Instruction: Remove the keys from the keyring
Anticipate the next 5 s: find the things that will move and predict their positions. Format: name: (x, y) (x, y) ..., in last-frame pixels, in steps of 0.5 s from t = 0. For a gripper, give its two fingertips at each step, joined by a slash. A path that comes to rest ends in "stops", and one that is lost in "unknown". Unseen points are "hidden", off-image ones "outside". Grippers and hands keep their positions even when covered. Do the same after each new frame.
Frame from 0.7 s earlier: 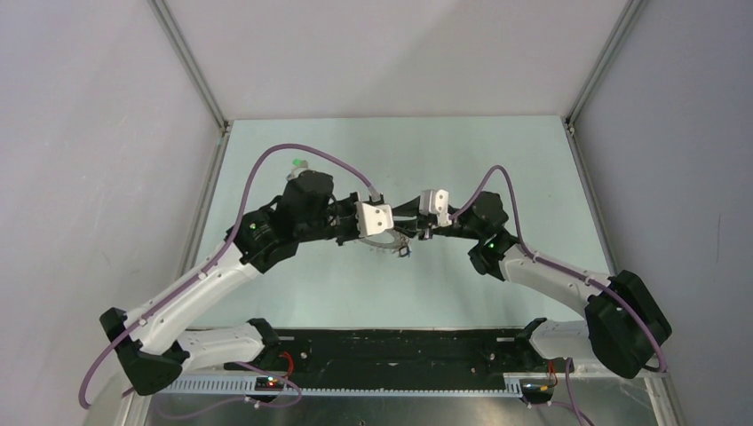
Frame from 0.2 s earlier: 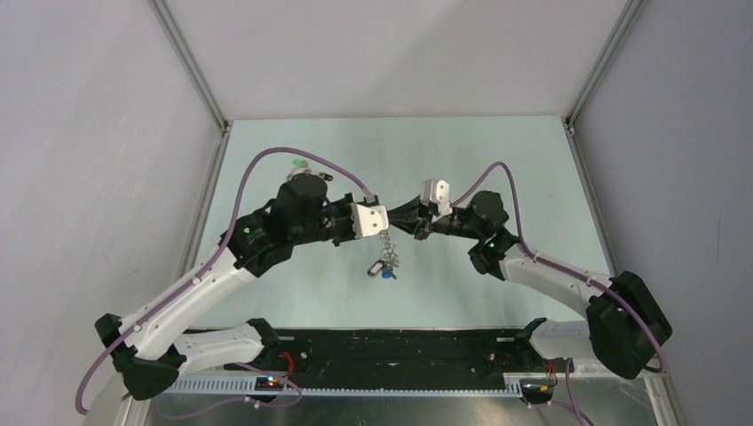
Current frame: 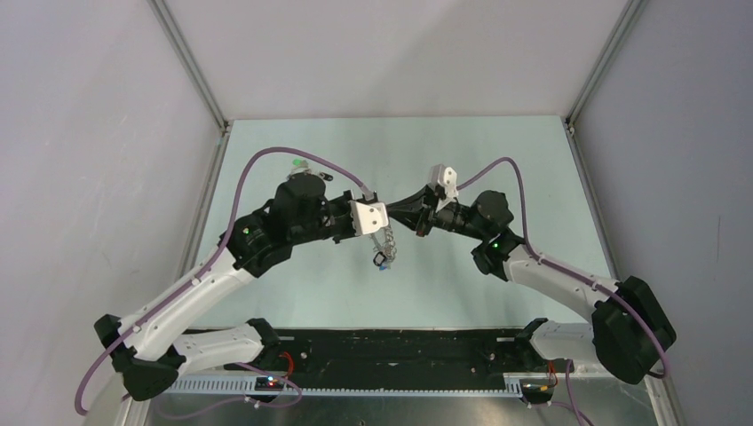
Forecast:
large metal keyring with tagged keys: (386, 240) (376, 239) (376, 237) (378, 238) (377, 238) (381, 237) (388, 222) (407, 205) (442, 200) (466, 204) (461, 202)
key with yellow tag: hidden hidden hidden hidden hidden hidden hidden hidden hidden (322, 161) (316, 177)
robot's left gripper: (373, 213)/(373, 213) (374, 206)/(374, 206) (372, 213)/(372, 213) (373, 215)/(373, 215) (374, 216)/(374, 216) (372, 215)/(372, 215) (369, 206)/(369, 206) (377, 207)/(377, 207) (360, 177)/(360, 177) (319, 160)/(320, 160) (299, 144)/(328, 148)
robot's right gripper: (382, 207)/(382, 207) (392, 192)/(392, 192) (400, 197)/(406, 189) (385, 214)/(389, 203) (380, 218)/(383, 206) (371, 216)/(371, 216) (387, 200)/(387, 200) (400, 181)/(400, 181) (456, 173)/(456, 173) (477, 181)/(477, 181) (471, 182)/(471, 182)

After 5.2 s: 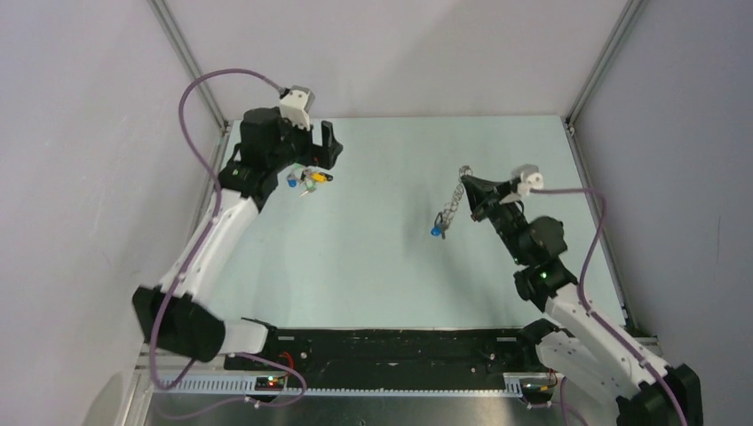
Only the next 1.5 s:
large metal keyring with tagged keys: (454, 200) (452, 185) (448, 177) (448, 177)
robot's left gripper: (309, 137)/(340, 146) (291, 182)/(324, 190) (256, 183)/(294, 184) (249, 184)/(287, 183)
robot's right gripper: (465, 175)/(465, 175) (445, 136)/(474, 131) (501, 156)/(537, 153) (534, 174)/(574, 180)

